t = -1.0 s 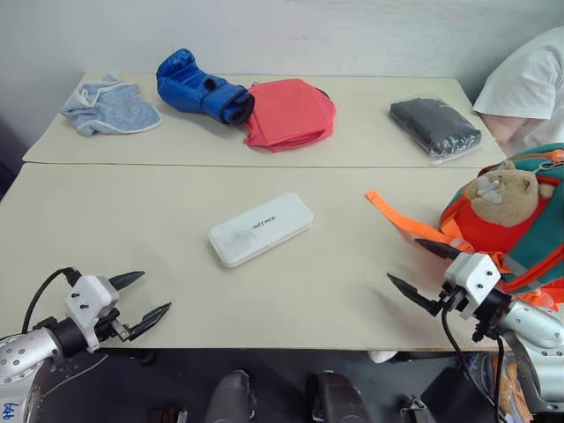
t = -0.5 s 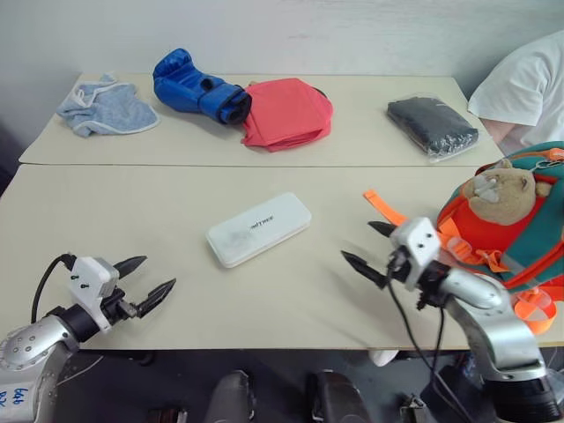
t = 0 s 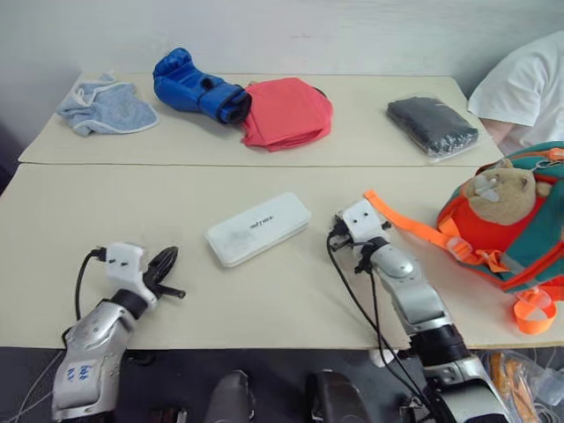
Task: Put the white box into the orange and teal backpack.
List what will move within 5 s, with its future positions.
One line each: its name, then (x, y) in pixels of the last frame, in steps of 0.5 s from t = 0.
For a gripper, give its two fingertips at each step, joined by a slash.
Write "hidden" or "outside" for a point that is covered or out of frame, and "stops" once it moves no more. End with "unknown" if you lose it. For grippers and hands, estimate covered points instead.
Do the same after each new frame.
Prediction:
white box: (260, 229) (251, 228) (257, 249) (261, 256) (264, 259) (264, 259) (264, 259) (263, 255) (272, 253) (271, 244) (263, 247)
left gripper: (175, 247)/(178, 249) (199, 244)/(203, 247) (202, 252)/(204, 256) (186, 250)/(189, 253) (209, 252)/(211, 256) (170, 256)/(169, 258) (212, 257)/(200, 271) (238, 245)/(223, 262) (259, 253)/(249, 261) (258, 254)/(250, 253) (249, 263)/(243, 255)
right gripper: (335, 220)/(339, 217) (298, 208)/(301, 204) (311, 247)/(313, 243) (328, 249)/(330, 246) (320, 257)/(322, 254) (332, 259)/(334, 256) (323, 249)/(325, 247) (318, 250)/(320, 247) (328, 256)/(330, 252) (386, 276)/(407, 262) (483, 290)/(527, 271)

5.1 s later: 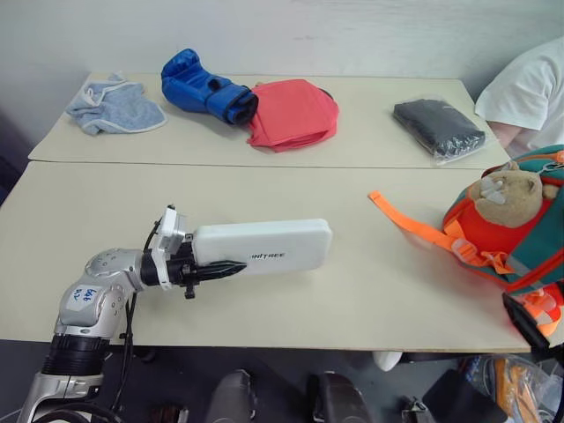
white box: (262, 248) (249, 235) (192, 183) (161, 187) (208, 191) (282, 187) hidden hidden hidden hidden hidden
orange and teal backpack: (516, 222) (515, 223) (432, 199) (337, 210) (340, 205) (351, 208) (351, 208) (353, 203) (350, 199) (345, 201) (338, 205)
beige plush keychain: (509, 196) (499, 190) (352, 167) (293, 236) (301, 238) (296, 233) (296, 237) (295, 225) (296, 216) (266, 207) (228, 216)
left gripper: (248, 264)/(241, 256) (238, 254)/(232, 246) (192, 202)/(183, 199) (163, 207)/(155, 204) (203, 219)/(193, 211) (280, 210)/(277, 190) (296, 210)/(295, 186) (234, 245)/(240, 208) (264, 230)/(263, 209) (250, 212)/(247, 203) (217, 219)/(213, 213)
right gripper: (502, 293)/(551, 273) (486, 240)/(495, 240) (322, 219)/(327, 214) (329, 262)/(332, 256) (324, 254)/(328, 249) (324, 258)/(328, 253) (322, 258)/(326, 253) (326, 244)/(330, 240) (319, 241)/(324, 238) (316, 242)/(321, 238) (324, 246)/(329, 242)

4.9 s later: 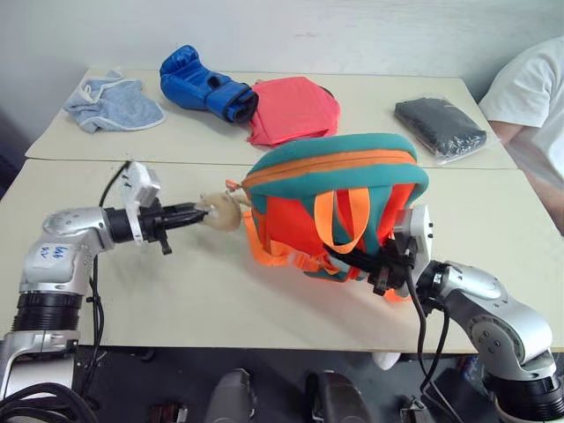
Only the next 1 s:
orange and teal backpack: (336, 205) (347, 203) (345, 200)
beige plush keychain: (222, 211) (252, 235) (241, 227)
left gripper: (210, 212)/(207, 207) (246, 244)/(236, 234) (183, 288)/(171, 252)
right gripper: (323, 248)/(328, 243) (329, 240)/(334, 238) (421, 297)/(441, 259)

